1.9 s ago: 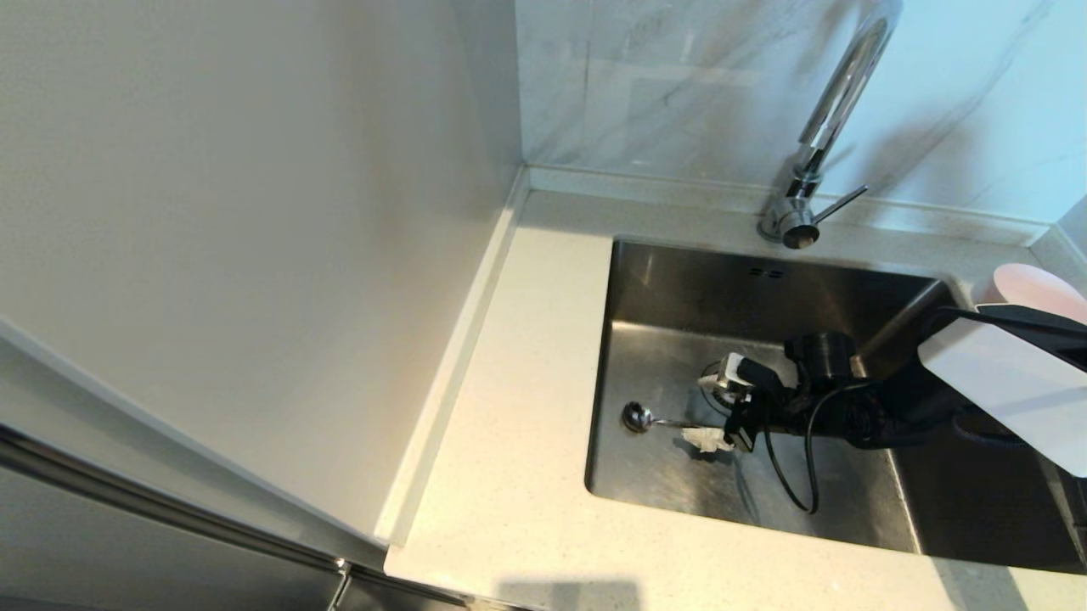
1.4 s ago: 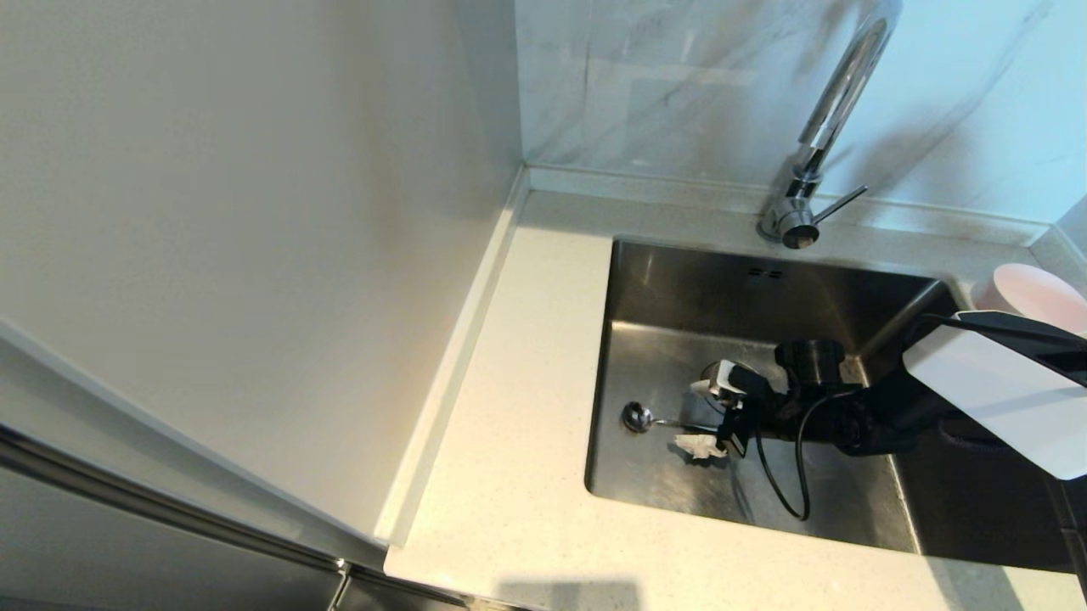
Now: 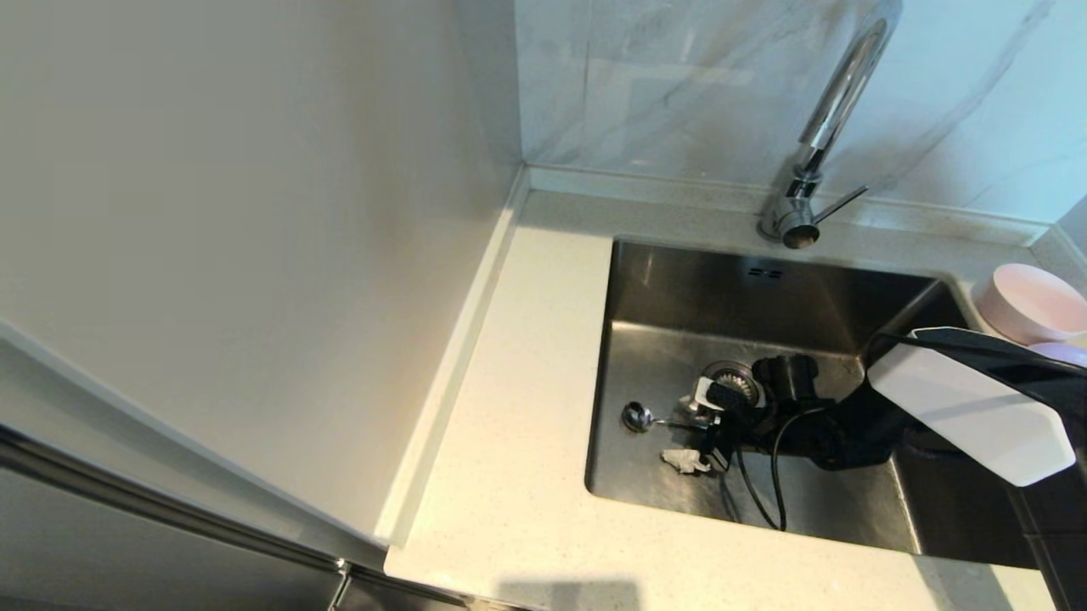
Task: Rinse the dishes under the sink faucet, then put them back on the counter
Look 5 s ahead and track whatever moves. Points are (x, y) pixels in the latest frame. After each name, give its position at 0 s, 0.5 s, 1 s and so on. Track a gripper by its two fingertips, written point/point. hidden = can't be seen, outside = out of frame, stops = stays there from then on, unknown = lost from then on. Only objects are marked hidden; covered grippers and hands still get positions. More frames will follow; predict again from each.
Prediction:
metal spoon: (683, 424) (683, 424) (683, 424) (682, 424) (682, 419) (692, 399) (710, 385) (734, 374) (763, 301) (790, 254) (789, 342)
robot's right gripper: (665, 455)/(681, 404) (657, 452)/(676, 404) (656, 449)/(675, 401) (661, 437)/(672, 411) (666, 420)/(667, 419) (671, 396)/(672, 394) (698, 378)/(699, 377) (720, 368)/(721, 368) (750, 325)/(751, 324) (777, 237)/(778, 237) (771, 302)/(772, 301)

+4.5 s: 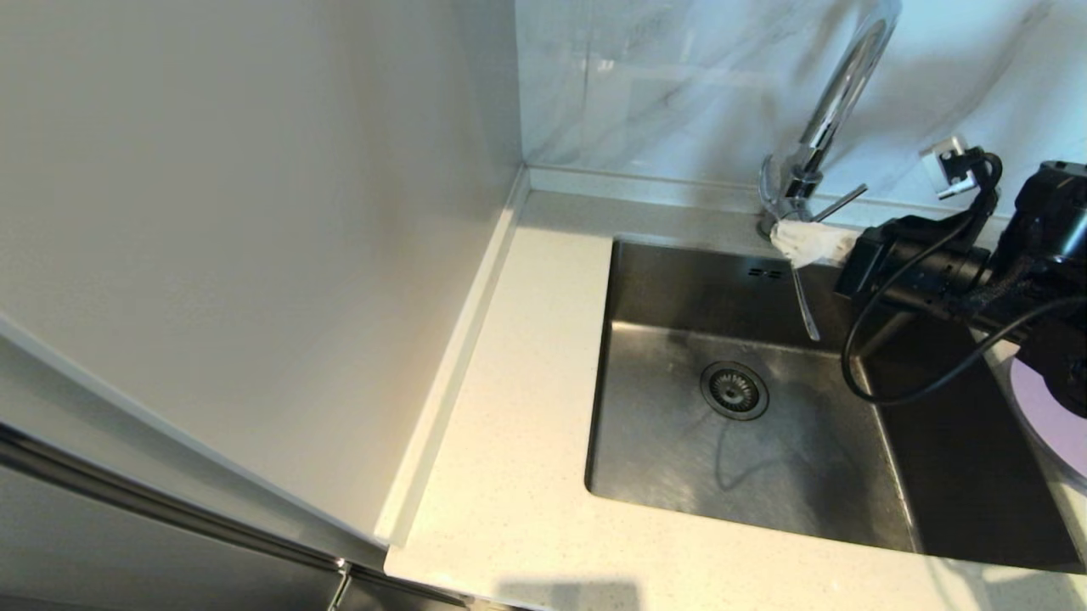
metal spoon: (790, 248) (788, 342) (793, 348) (918, 386) (1001, 381) (1064, 355) (1085, 368) (1084, 383) (1082, 390) (1080, 396) (1079, 401)
robot's right gripper: (777, 230)/(779, 230) (771, 309)/(772, 308) (774, 327)/(775, 326) (874, 343)/(876, 342) (1019, 397)/(1021, 395) outside outside outside outside outside (1064, 341)/outside

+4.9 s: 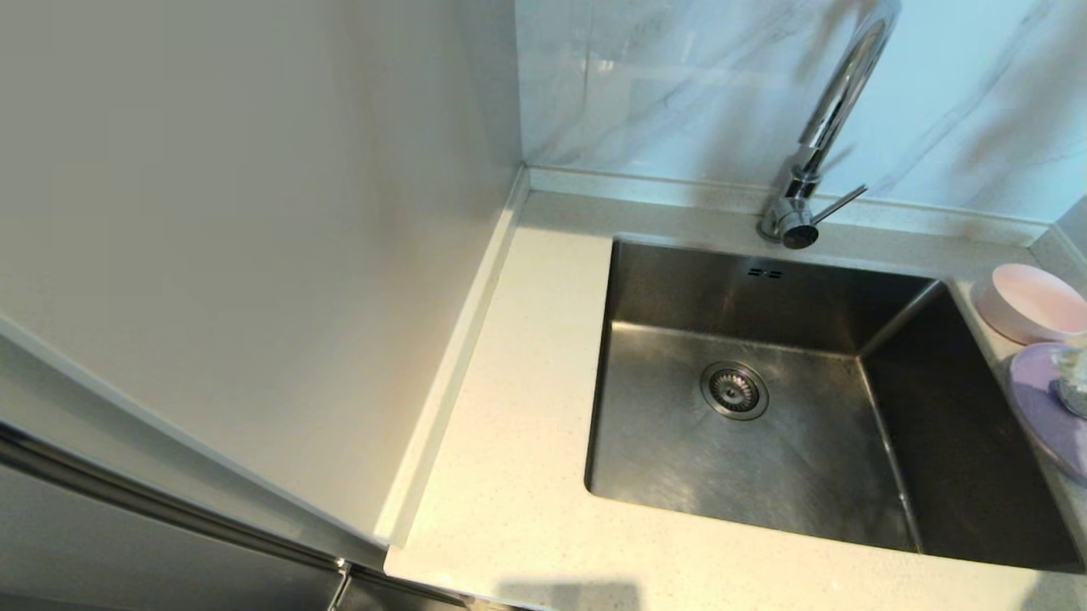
robot's right gripper: (1063, 359)/outside outside outside outside outside outside outside outside stops

